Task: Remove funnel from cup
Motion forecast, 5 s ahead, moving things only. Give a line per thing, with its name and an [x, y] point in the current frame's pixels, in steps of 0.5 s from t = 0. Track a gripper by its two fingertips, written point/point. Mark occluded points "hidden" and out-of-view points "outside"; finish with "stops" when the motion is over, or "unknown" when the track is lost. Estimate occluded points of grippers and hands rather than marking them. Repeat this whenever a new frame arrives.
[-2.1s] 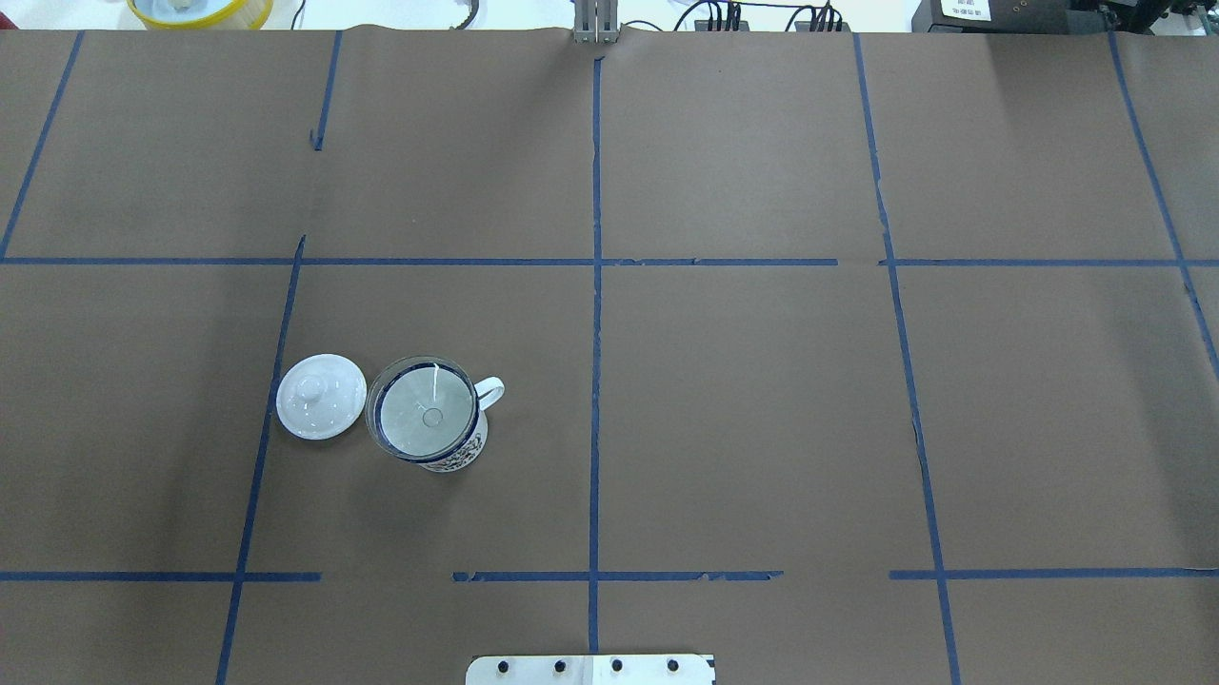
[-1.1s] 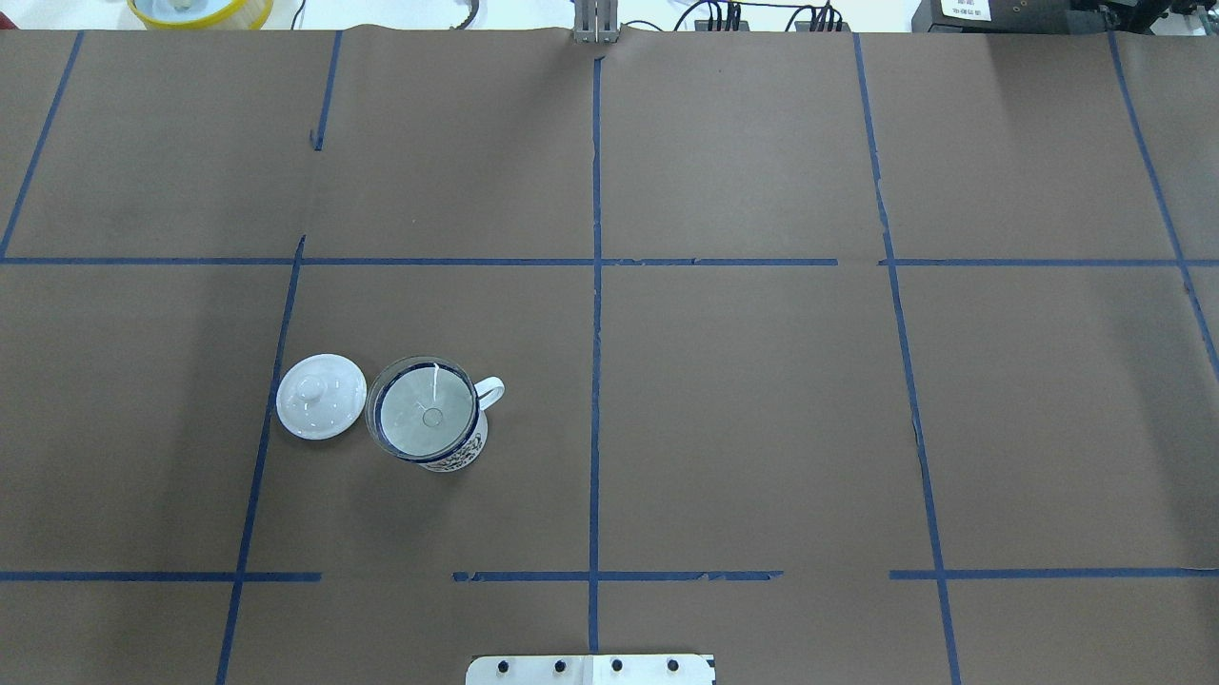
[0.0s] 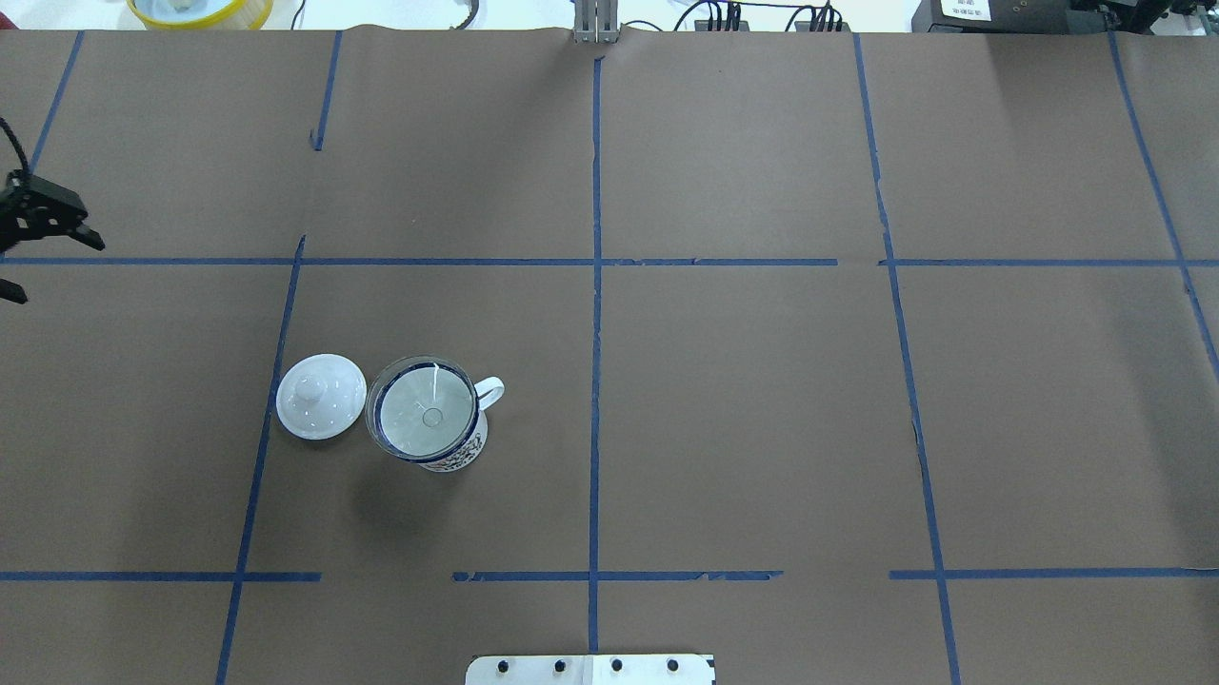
clear funnel: [425, 409] [425, 409] [425, 409] [425, 409] [425, 409] [425, 410] [428, 389] [409, 288] [390, 187] [380, 132] [396, 147]
robot's left gripper: [22, 294]/[95, 247] [214, 316]/[280, 256] [354, 374]/[407, 309] [413, 388]/[457, 328] [428, 405]/[468, 354] [446, 399]/[464, 376] [462, 349]/[464, 346] [450, 232]/[452, 229] [402, 108]/[404, 104] [378, 81]/[379, 78] [390, 100]/[390, 97]

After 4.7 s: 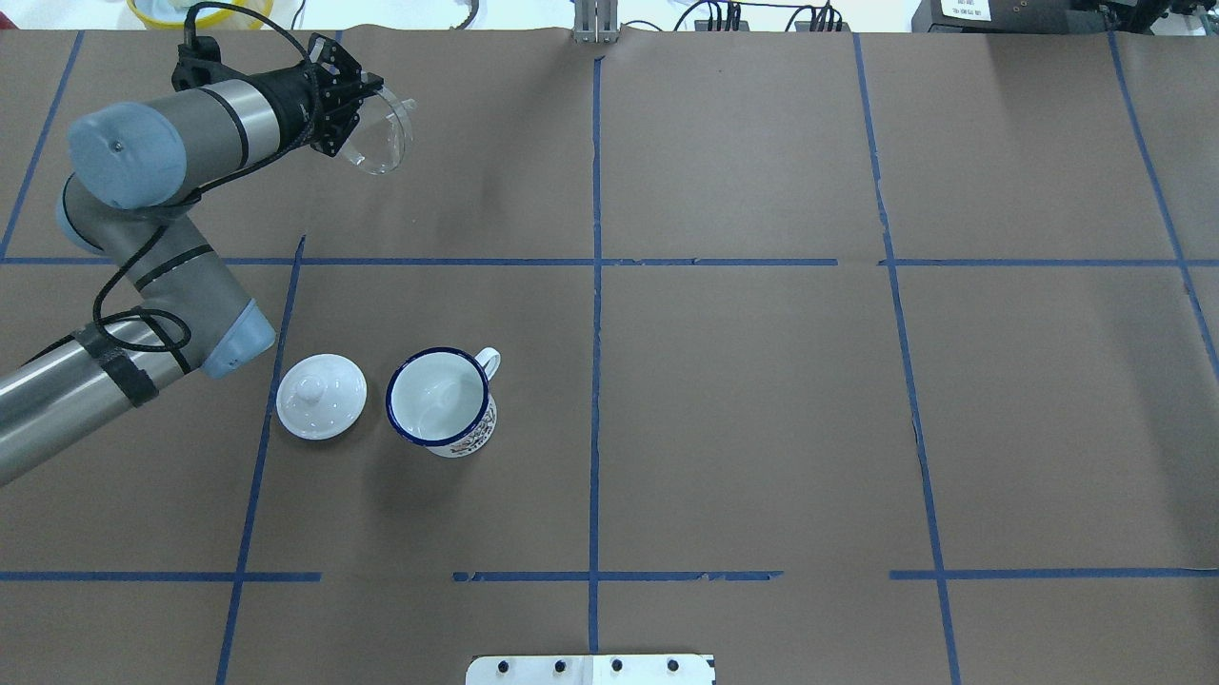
clear funnel: [379, 129] [406, 158] [425, 181] [429, 193] stops
white lid: [320, 396] [320, 396] [320, 396] [320, 396] [320, 396] [320, 396] [320, 396] [320, 396] [323, 395] [321, 384] [314, 361]
robot's left gripper: [376, 86]/[377, 82] [404, 113]/[404, 110] [426, 142]/[427, 139] [426, 169]/[431, 134] [367, 234]/[397, 173] [258, 313]/[318, 264] [255, 356]/[318, 310] [281, 402]/[342, 358] [298, 406]/[342, 374] [306, 392]/[330, 374] [287, 366]/[313, 345]

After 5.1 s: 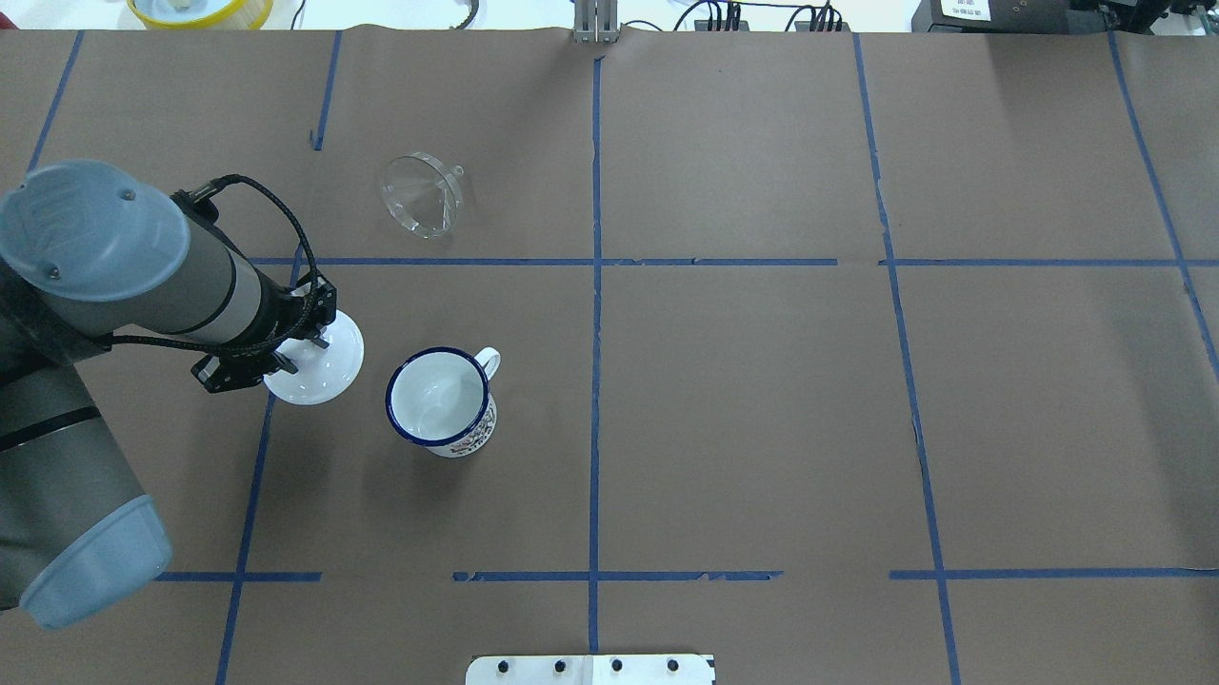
white lid: [312, 356] [391, 386] [432, 403] [440, 403] [438, 401] stops
robot's left gripper: [295, 365]/[321, 343] [377, 393]/[403, 371] [420, 411]/[445, 389] [425, 409]/[450, 387] [423, 408]/[447, 386] [423, 404]/[447, 383] [421, 400]/[446, 379] [420, 401]/[445, 380] [397, 411]/[461, 360] [280, 310]/[364, 279] [10, 236]/[100, 227]

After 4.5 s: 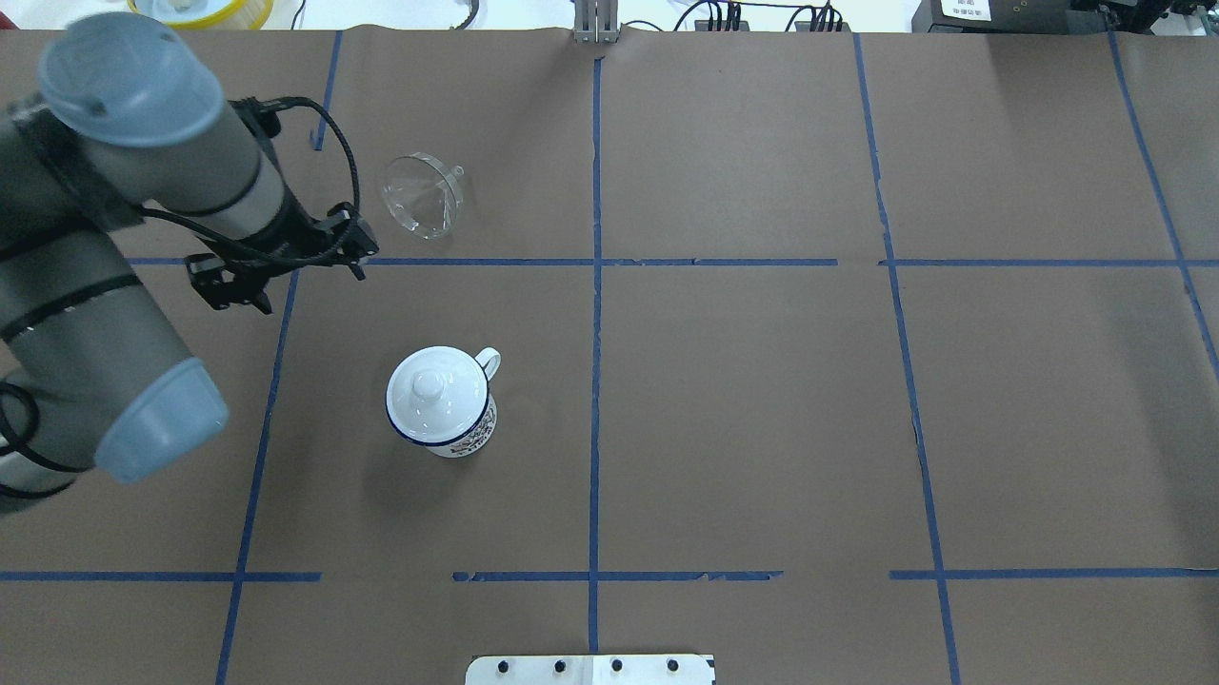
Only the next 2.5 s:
robot's left gripper: [263, 302]/[347, 273] outside/[80, 226] outside outside outside outside

